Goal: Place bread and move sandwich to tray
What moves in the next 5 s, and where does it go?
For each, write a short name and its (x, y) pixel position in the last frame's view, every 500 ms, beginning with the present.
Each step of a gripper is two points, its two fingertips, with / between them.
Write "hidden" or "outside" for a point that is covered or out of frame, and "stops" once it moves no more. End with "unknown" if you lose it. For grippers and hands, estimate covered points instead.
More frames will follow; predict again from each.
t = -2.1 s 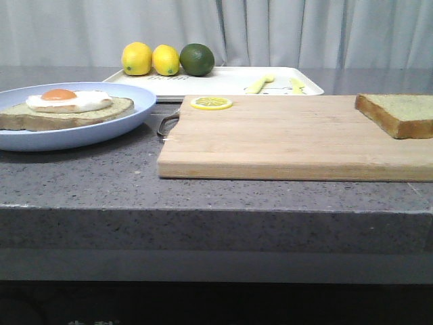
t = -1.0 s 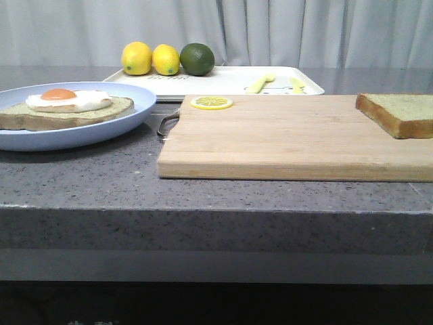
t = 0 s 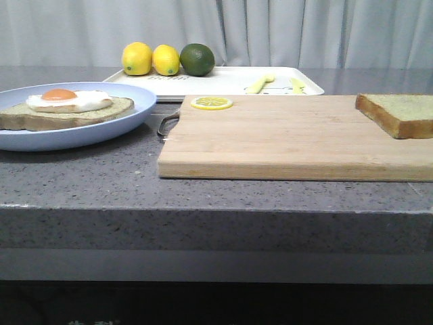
plain bread slice: (407, 114) (407, 114) (407, 114) (407, 114) (407, 114) (407, 114) (406, 114) (402, 114) (319, 74) (235, 33) (146, 4)

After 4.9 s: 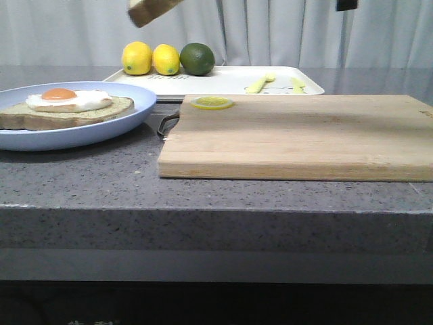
plain bread slice: (168, 1) (75, 20) (53, 56) (60, 77) (63, 81) (66, 86) stops
right gripper: outside outside (80, 23)/(100, 40) (75, 44)/(103, 70) outside outside outside outside outside outside outside

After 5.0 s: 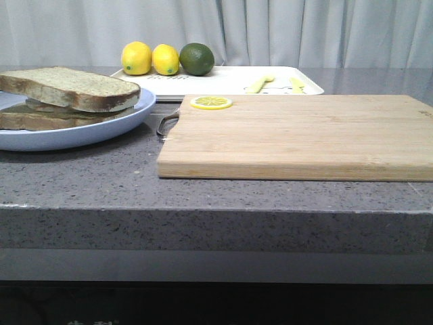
plain bread slice: (68, 89) (68, 89) (68, 89) (79, 54) (100, 22) (152, 14) (165, 43) (171, 57) stops
light blue plate: (58, 117) (58, 117) (58, 117) (70, 81) (92, 48) (141, 33) (158, 65) (162, 78) stops
bread slice with fried egg: (65, 111) (65, 111) (65, 111) (75, 77) (95, 45) (144, 32) (160, 62) (167, 72) stops
left gripper: outside outside outside outside (28, 39)/(18, 47) (82, 29)/(71, 33) (106, 63)/(94, 68) (110, 63)/(91, 77) outside outside outside

